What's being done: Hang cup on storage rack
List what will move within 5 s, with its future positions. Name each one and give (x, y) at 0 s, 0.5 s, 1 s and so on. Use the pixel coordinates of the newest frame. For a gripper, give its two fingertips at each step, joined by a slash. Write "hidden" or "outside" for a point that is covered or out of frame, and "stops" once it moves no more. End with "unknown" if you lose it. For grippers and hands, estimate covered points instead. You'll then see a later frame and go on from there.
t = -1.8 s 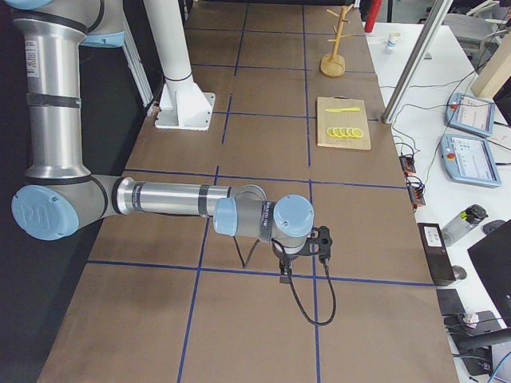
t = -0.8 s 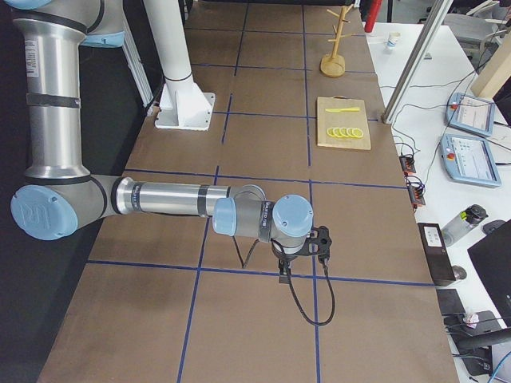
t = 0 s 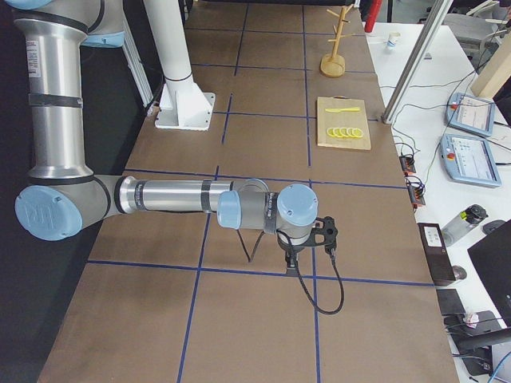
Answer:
blue cup with yellow interior: hidden hidden hidden (276, 219) (276, 219) (276, 219) (285, 207) (295, 193) (303, 177) (300, 145) (293, 119)
robot's right gripper: (290, 239)/(290, 268) (293, 231)/(295, 259) (292, 213)/(293, 239) (285, 208)/(285, 232) (280, 210)/(281, 233) (278, 213)/(279, 234) (277, 220)/(277, 230) (285, 222)/(285, 223) (302, 186)/(302, 187) (301, 143)/(301, 144) (284, 113)/(283, 113)

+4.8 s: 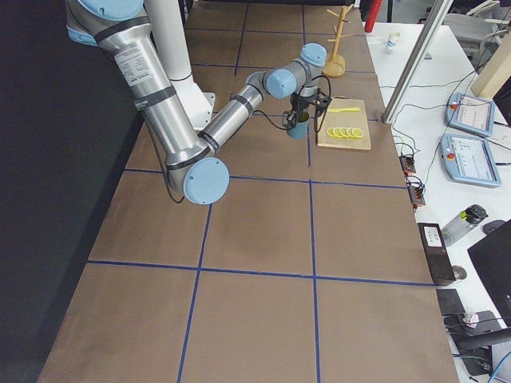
blue cup with yellow interior: (298, 125) (286, 109) (282, 105) (282, 106) (281, 106) (279, 107) stops
robot's left gripper: outside outside outside outside outside outside outside outside outside (287, 11)/(279, 16) (286, 36)/(275, 39)
robot's right gripper: (291, 122)/(290, 123) (276, 104)/(275, 104) (276, 100)/(275, 101) (275, 104)/(275, 104) (275, 103)/(274, 103) (273, 103)/(271, 104) (280, 98)/(265, 101) (295, 84)/(278, 91) (304, 91)/(287, 101) (310, 107)/(297, 121) (311, 126)/(306, 143)

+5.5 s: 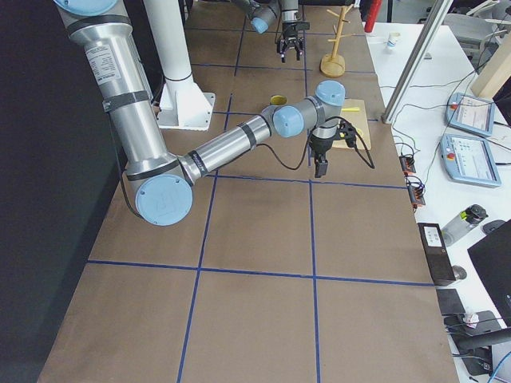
blue cup with yellow interior: (278, 109) (278, 109) (278, 109) (279, 109) (279, 109) (284, 103) (292, 91) (303, 77) (318, 58) (334, 38) (345, 29)
robot's left gripper: (297, 56)/(283, 58) (294, 76)/(279, 80) (282, 86)/(268, 90) (281, 96)/(266, 100) (282, 98)/(268, 102) (277, 102)/(273, 104) (279, 95)/(276, 96) (294, 77)/(292, 78) (309, 55)/(308, 55) (322, 39)/(323, 38) (337, 32)/(339, 29)
robot's right gripper: (313, 154)/(316, 173) (309, 180)/(317, 200) (305, 188)/(312, 209) (305, 188)/(312, 209) (305, 188)/(312, 209) (307, 186)/(313, 207) (307, 185)/(313, 207) (308, 181)/(314, 203) (311, 180)/(317, 202) stops

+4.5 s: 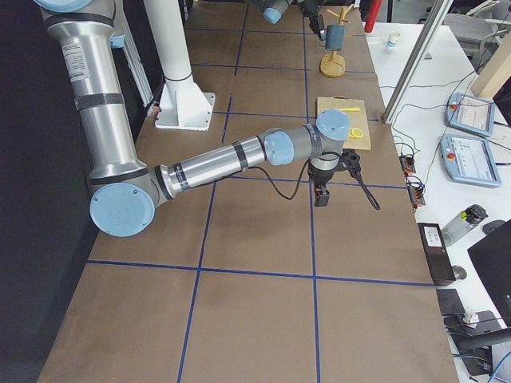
blue cup with yellow interior: (335, 37) (345, 28) (352, 23) (347, 27) (348, 29) (351, 28) (353, 26) (354, 25) (353, 25) (351, 24) (349, 23)
robot's left gripper: (322, 38)/(324, 37) (337, 32)/(339, 29) (344, 25)/(345, 22) (338, 30)/(340, 26) (338, 33)/(340, 29) (345, 29)/(347, 25) (347, 27)/(349, 23) (348, 25)/(349, 21) (346, 24)/(348, 20) (344, 22)/(346, 18) (342, 21)/(344, 17)

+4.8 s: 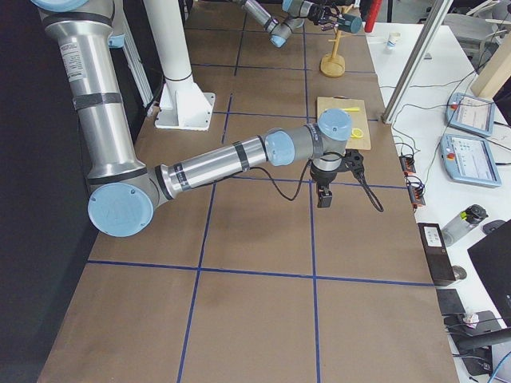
robot's left gripper: (343, 21)/(345, 17) (341, 21)/(343, 17) (339, 22)/(341, 17) (339, 23)/(341, 17) (335, 27)/(342, 10) (332, 23)/(339, 5) (319, 16)/outside (313, 3)/outside outside outside outside

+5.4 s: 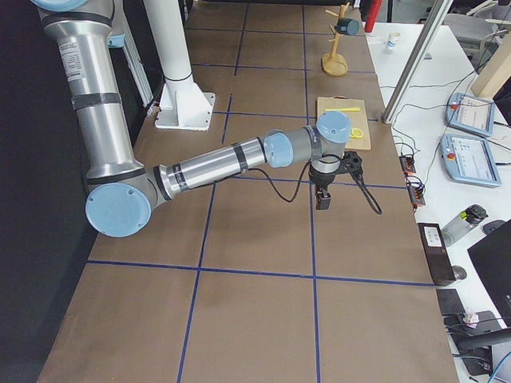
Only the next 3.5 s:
robot's right gripper: (313, 186)/(318, 209) (312, 186)/(317, 210) (309, 191)/(314, 214) (297, 209)/(300, 234) (279, 237)/(282, 264) (276, 250)/(277, 279) (275, 259)/(275, 289) (276, 261)/(275, 291)

